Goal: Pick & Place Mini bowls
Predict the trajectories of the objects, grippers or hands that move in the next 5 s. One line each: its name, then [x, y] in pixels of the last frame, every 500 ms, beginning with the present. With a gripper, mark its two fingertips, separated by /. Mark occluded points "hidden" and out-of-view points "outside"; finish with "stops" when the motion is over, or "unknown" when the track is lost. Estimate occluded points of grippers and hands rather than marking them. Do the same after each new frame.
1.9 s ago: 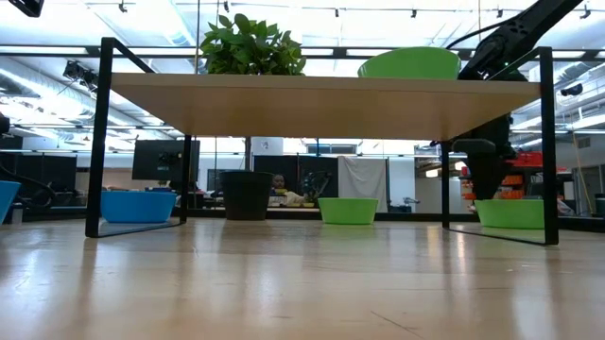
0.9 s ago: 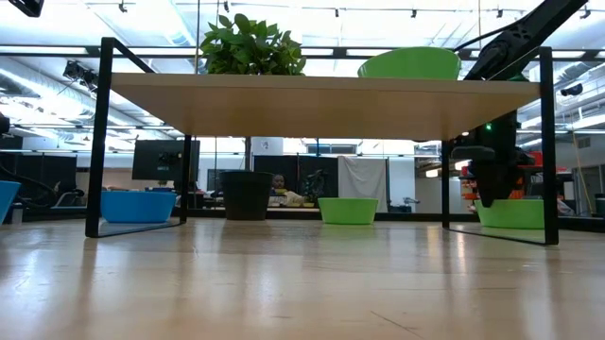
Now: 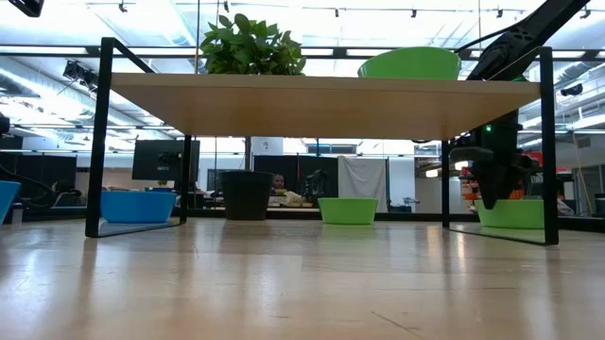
green mini bowl: [514, 213] [514, 213] [514, 213] [507, 190] [482, 122] [453, 69] [423, 46] [417, 36] [412, 30] [408, 41] [407, 40]
robot's right gripper: [469, 175]/[477, 175] [471, 175]/[475, 175] [473, 174]/[473, 174] [470, 147]/[470, 147] [454, 78]/[454, 78] [442, 28]/[442, 28] [419, 8]/[419, 8] outside outside [415, 6]/[415, 6] [414, 5]/[414, 5]

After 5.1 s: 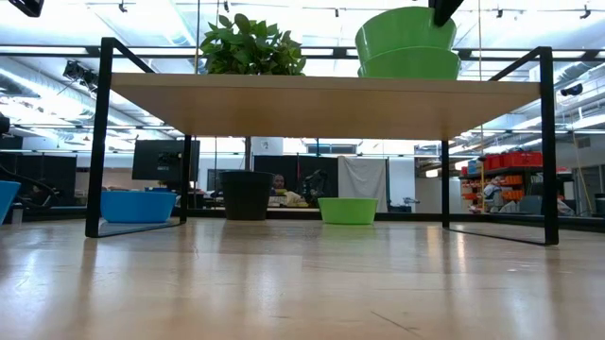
green mini bowl: [406, 40] [406, 45] [407, 50] [407, 52] stops
robot's right gripper: [414, 5]/[414, 5] [412, 8]/[412, 8] [415, 13]/[410, 15] [422, 5]/[409, 12] outside outside outside [389, 10]/[389, 10] [395, 9]/[395, 9] [395, 9]/[395, 9] [394, 3]/[394, 3]

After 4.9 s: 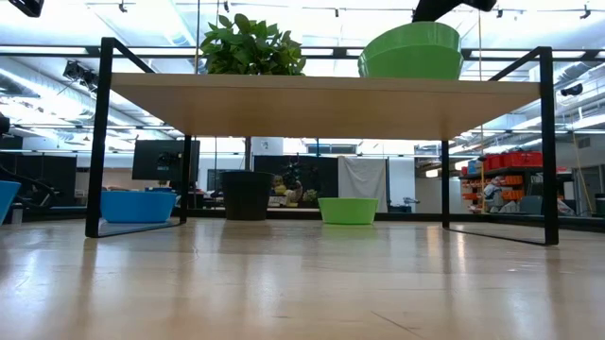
robot's right gripper: [392, 7]/[392, 7] outside [404, 4]/[404, 4] [402, 10]/[402, 10] [388, 18]/[388, 18] [363, 8]/[363, 8] [355, 32]/[355, 32] [356, 72]/[356, 72] [349, 112]/[352, 113] [351, 128]/[360, 130] [351, 146]/[363, 147]

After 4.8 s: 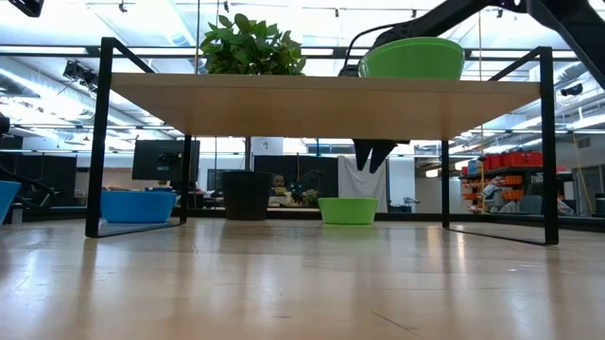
green mini bowl: [348, 211] [348, 211] [348, 211] [348, 211] [348, 211] [348, 211] [348, 211] [348, 211] [350, 211] [351, 204] [353, 192]
robot's right gripper: [350, 139]/[362, 141] [351, 149]/[363, 150] [348, 137]/[360, 141] [359, 140]/[373, 144] [359, 147]/[373, 151] [354, 159]/[369, 162] [357, 169]/[372, 172] [361, 170]/[368, 171] [365, 170]/[366, 171] [365, 170]/[365, 170] [366, 151]/[366, 151]

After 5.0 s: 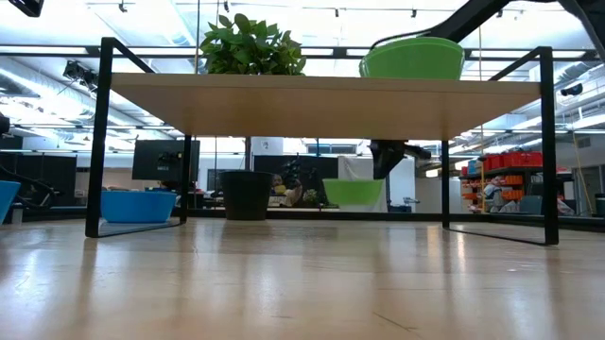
green mini bowl: [353, 192] hidden hidden [396, 56] [406, 38] [416, 19] [420, 13] [414, 25] [409, 37] [410, 48] [410, 59]
robot's right gripper: [366, 151]/[366, 151] [370, 111]/[370, 111] [387, 74]/[387, 74] [398, 30]/[398, 30] outside outside outside [394, 24]/[394, 24] [388, 27]/[388, 27] [392, 39]/[392, 39] [384, 37]/[385, 40]

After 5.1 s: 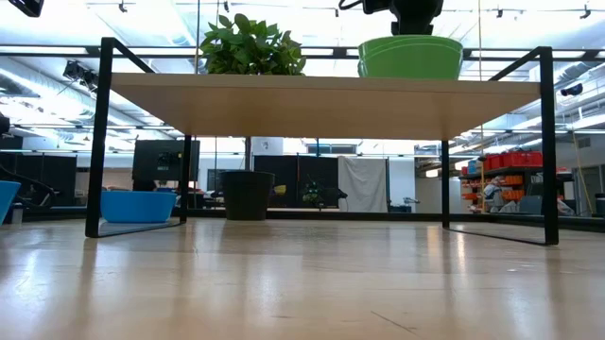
robot's right gripper: [384, 36]/[385, 40] [386, 30]/[387, 42] [395, 11]/[394, 26] [383, 8]/[383, 9] [386, 21]/[386, 21] [378, 33]/[378, 33] [376, 33]/[376, 33] [368, 14]/[368, 14] [356, 26]/[356, 26] [366, 50]/[366, 50] [367, 44]/[367, 44]

